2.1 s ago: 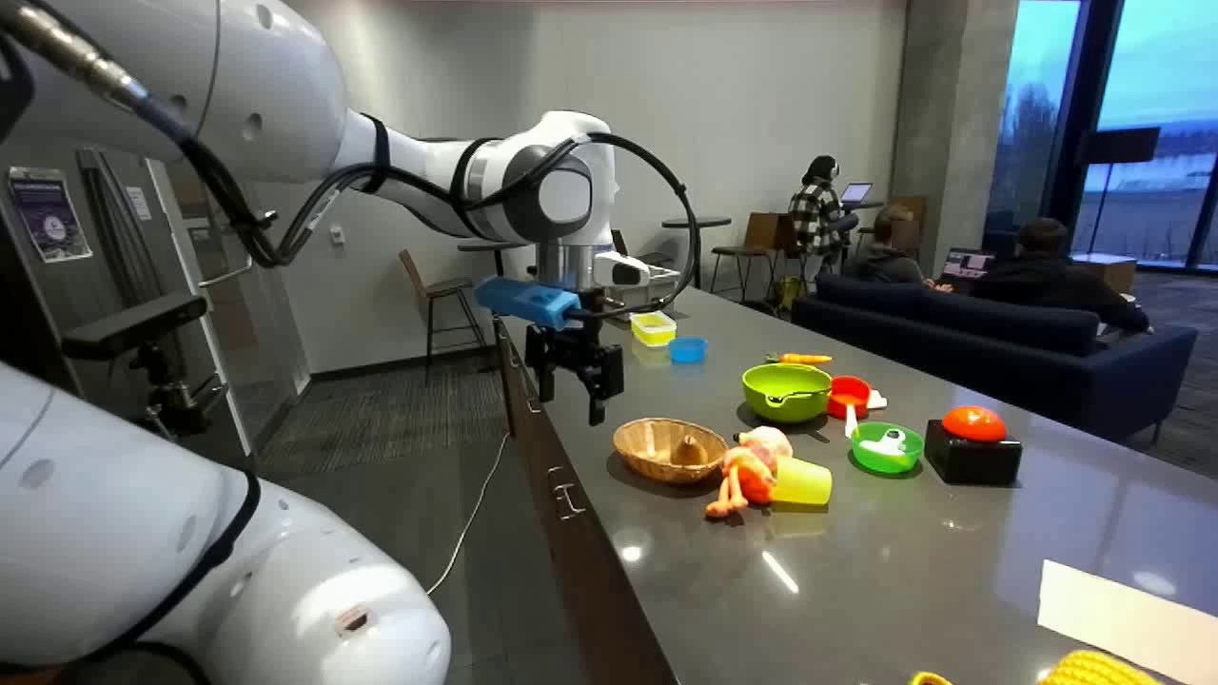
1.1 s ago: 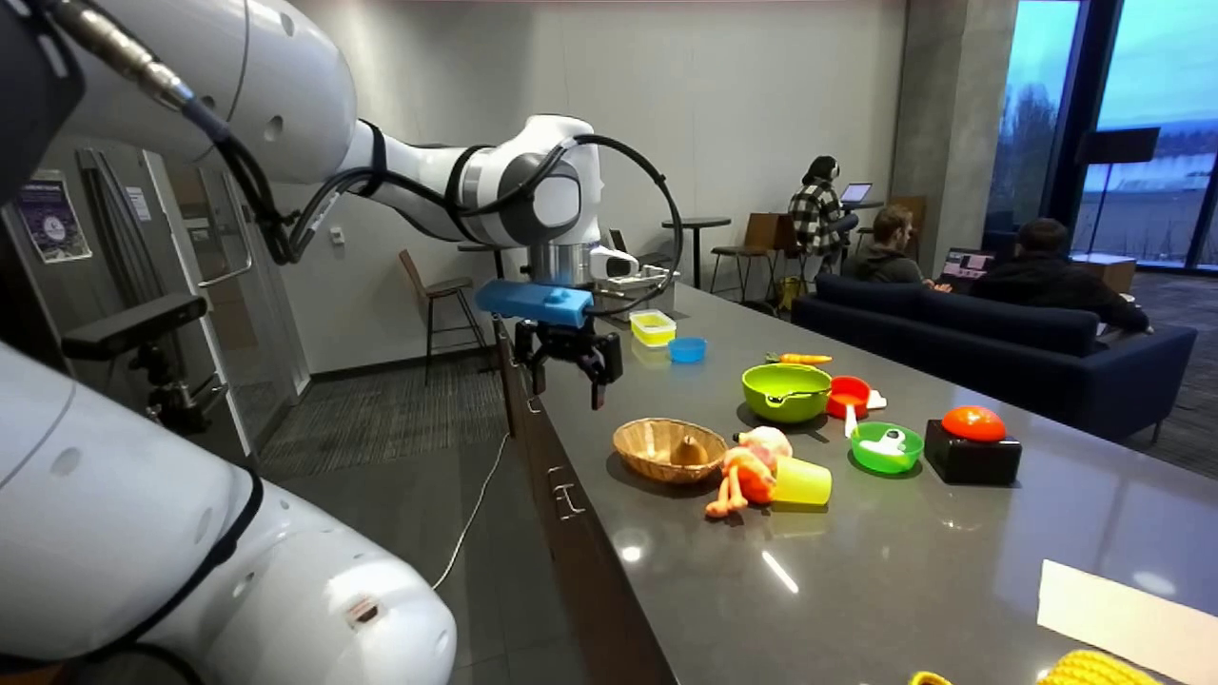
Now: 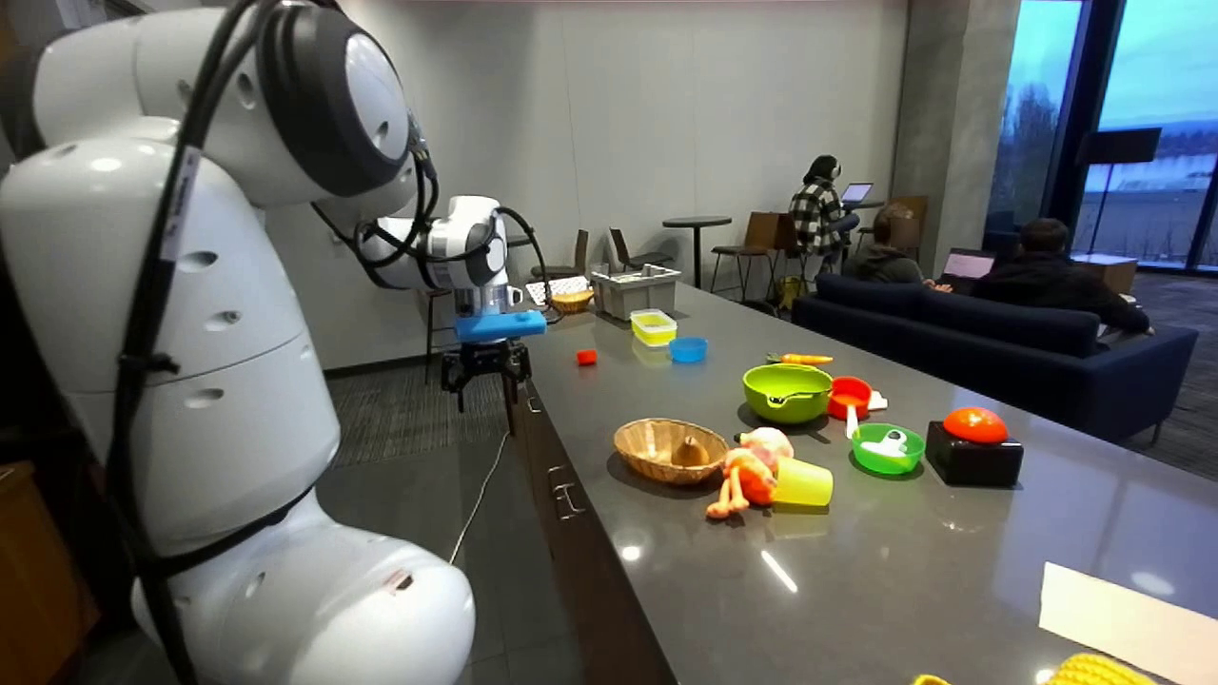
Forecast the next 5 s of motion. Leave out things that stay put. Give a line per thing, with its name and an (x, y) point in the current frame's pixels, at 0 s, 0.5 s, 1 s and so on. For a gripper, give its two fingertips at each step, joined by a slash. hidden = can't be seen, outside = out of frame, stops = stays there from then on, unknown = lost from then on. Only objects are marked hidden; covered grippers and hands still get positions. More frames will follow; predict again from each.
gripper: (513, 403)/(465, 411) (503, 407)/(458, 416) (501, 413)/(457, 422) (494, 425)/(451, 438) (497, 437)/(454, 452) (507, 448)/(466, 465) (525, 451)/(484, 467) (527, 461)/(487, 476) (533, 471)/(494, 488) stops

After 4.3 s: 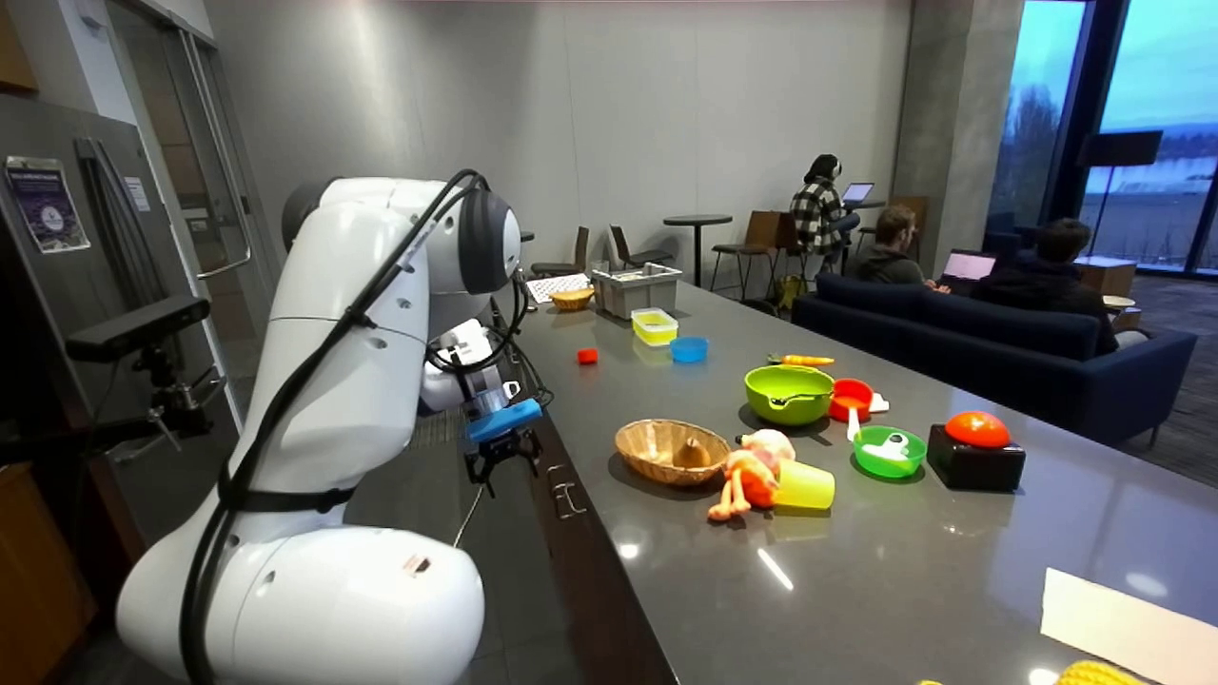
gripper: (534, 475)/(495, 494) (536, 474)/(497, 493) (547, 466)/(512, 490) (545, 468)/(511, 495) (557, 470)/(524, 496) (559, 475)/(526, 501) (560, 481)/(528, 506) (565, 486)/(532, 511) (565, 489)/(533, 514) (565, 491)/(542, 509) (565, 488)/(533, 513)

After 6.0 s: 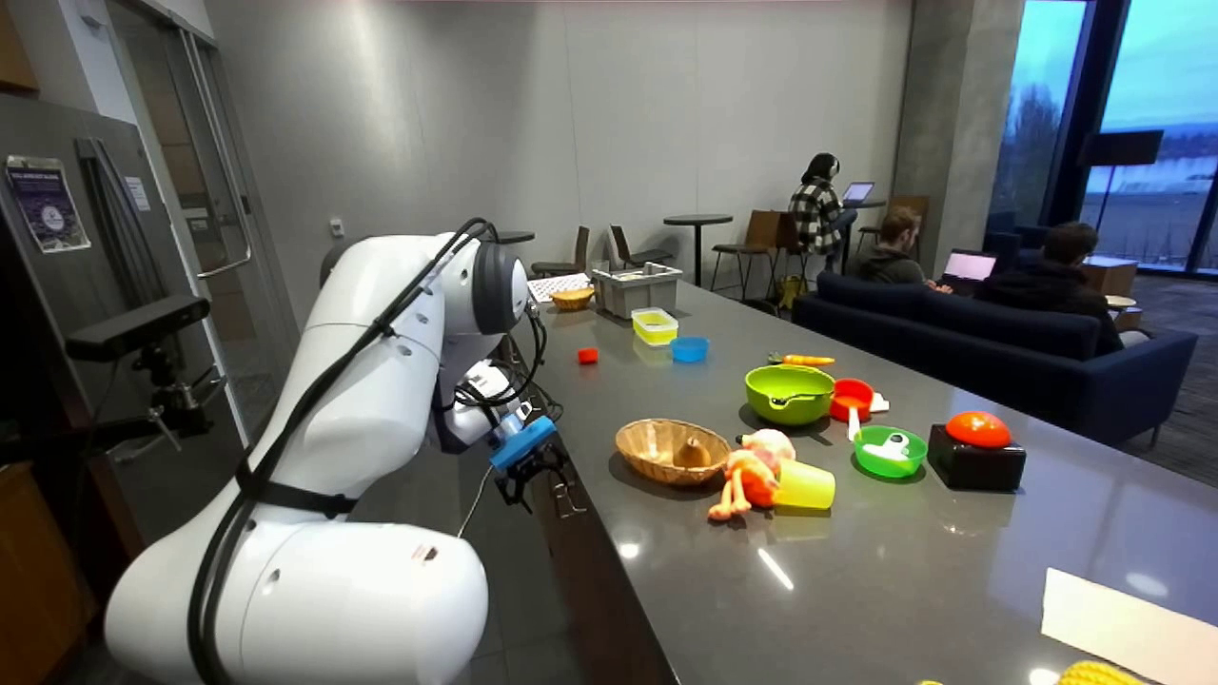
gripper: (564, 483)/(533, 509) (565, 486)/(534, 512) (566, 486)/(534, 512) (560, 490)/(527, 514) (556, 489)/(524, 515) (564, 485)/(532, 512) (569, 488)/(537, 515) (571, 498)/(543, 521) (571, 498)/(563, 504) stops

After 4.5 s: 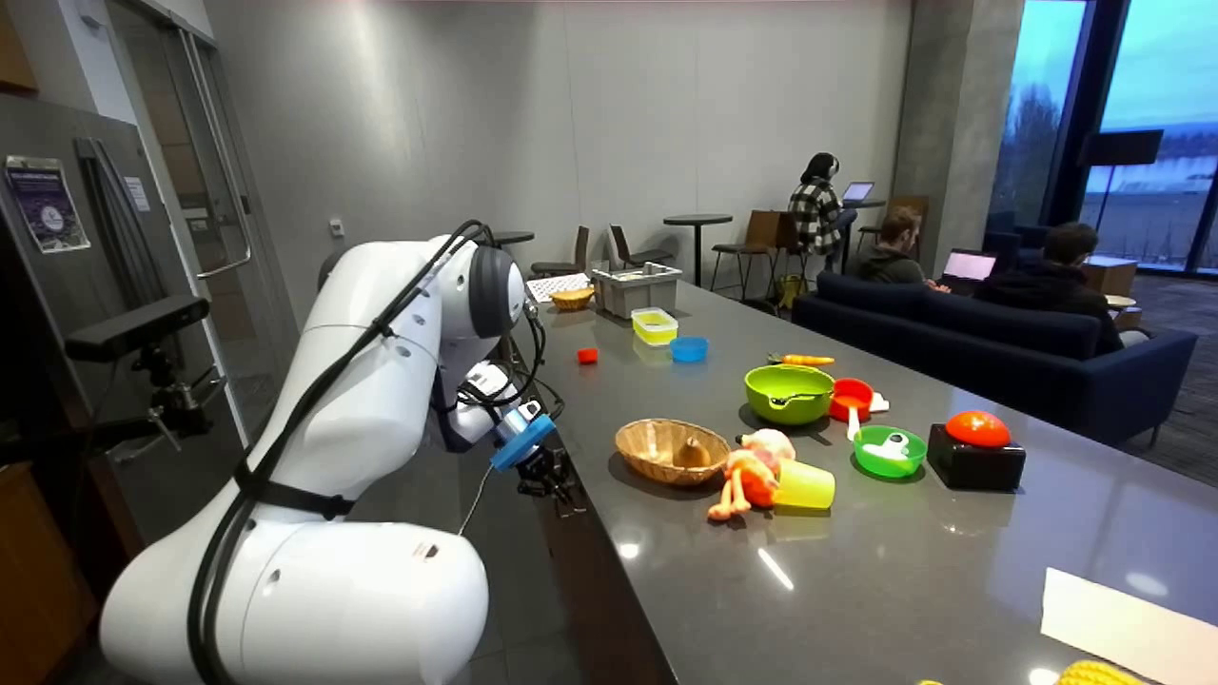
gripper: (568, 499)/(568, 499) (565, 500)/(565, 500) (543, 510)/(543, 510) (541, 495)/(525, 511) (550, 474)/(522, 504) (560, 477)/(530, 507) (557, 478)/(528, 507) (557, 477)/(527, 506) (567, 481)/(538, 509) stops

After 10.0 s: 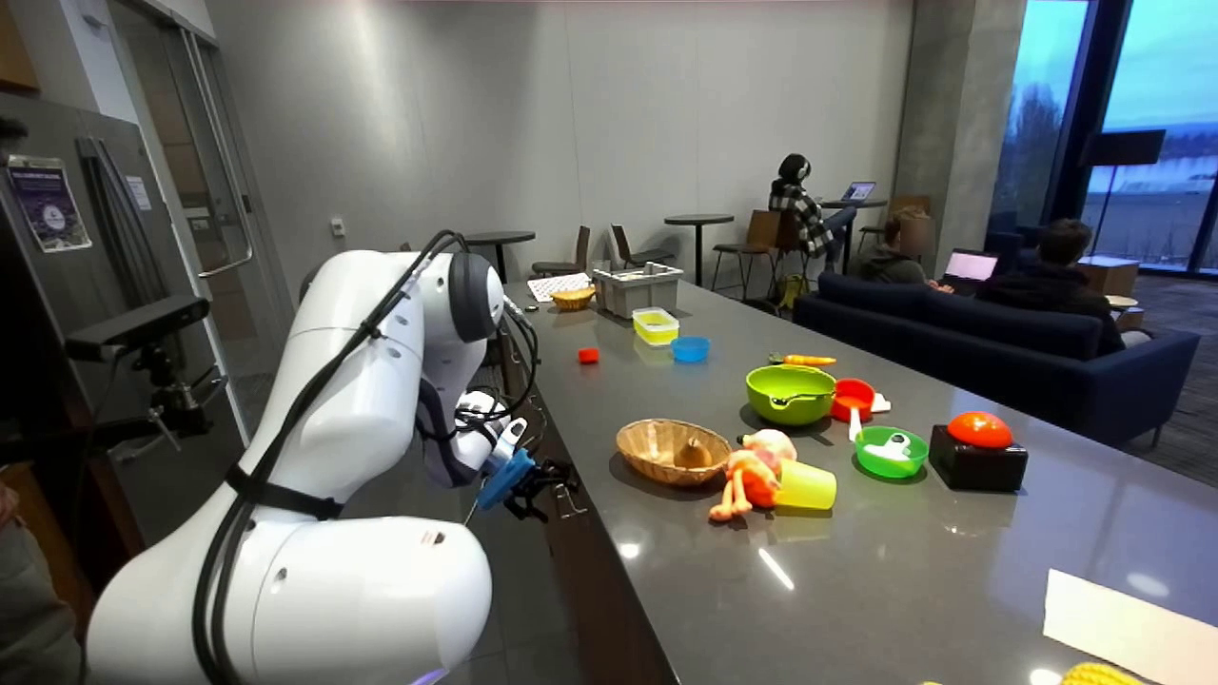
gripper: (575, 489)/(548, 516) (583, 503)/(556, 528) (583, 503)/(568, 517) (580, 504)/(574, 510) (578, 504)/(577, 506) (577, 505)/(576, 506) (571, 506)/(570, 508) (569, 507)/(568, 509) (565, 509)/(564, 511) (564, 509)/(563, 511) (556, 512)/(554, 513)

